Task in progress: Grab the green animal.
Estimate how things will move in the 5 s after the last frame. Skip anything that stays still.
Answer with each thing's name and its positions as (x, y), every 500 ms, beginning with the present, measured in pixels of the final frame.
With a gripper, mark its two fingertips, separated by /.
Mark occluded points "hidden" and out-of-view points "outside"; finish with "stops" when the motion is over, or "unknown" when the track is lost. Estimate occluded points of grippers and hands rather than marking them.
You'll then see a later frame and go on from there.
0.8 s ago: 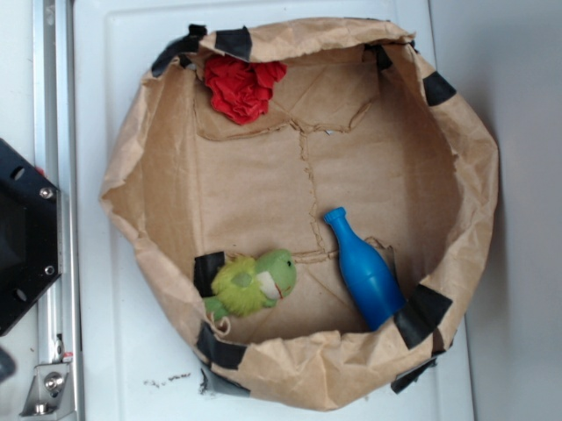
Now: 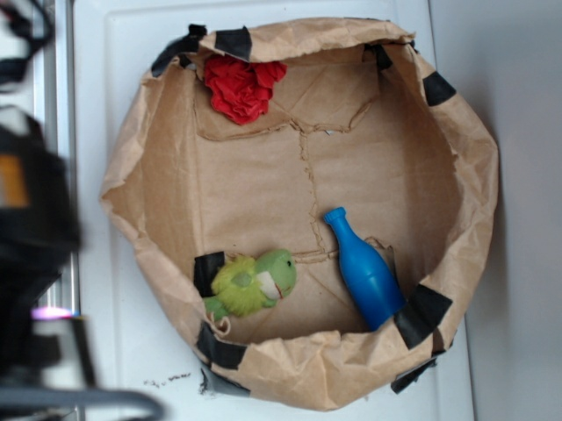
black robot gripper: outside outside (211, 210)/(209, 338) (227, 203)/(227, 329) (255, 189)/(258, 314) (283, 176)/(288, 299) (269, 209)/(265, 322) (249, 234)/(239, 337) (244, 241)/(238, 334) (244, 254)/(240, 317) (246, 265)/(241, 301)

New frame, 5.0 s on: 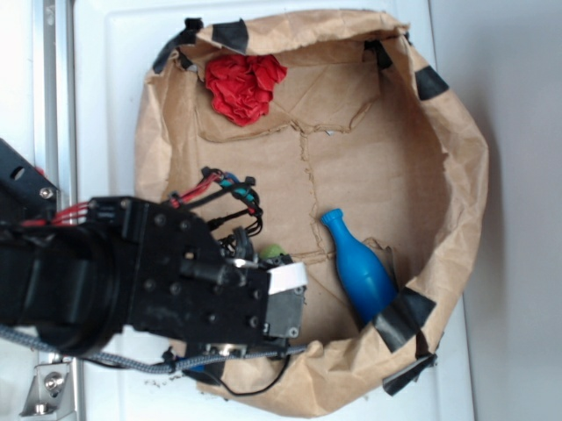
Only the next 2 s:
green plush animal: (246, 279) (252, 272) hidden hidden (358, 172)
black robot gripper: (246, 265)/(241, 301) (250, 258)/(245, 294) (256, 231)/(254, 269) (292, 197)/(293, 240) (329, 163)/(332, 212)

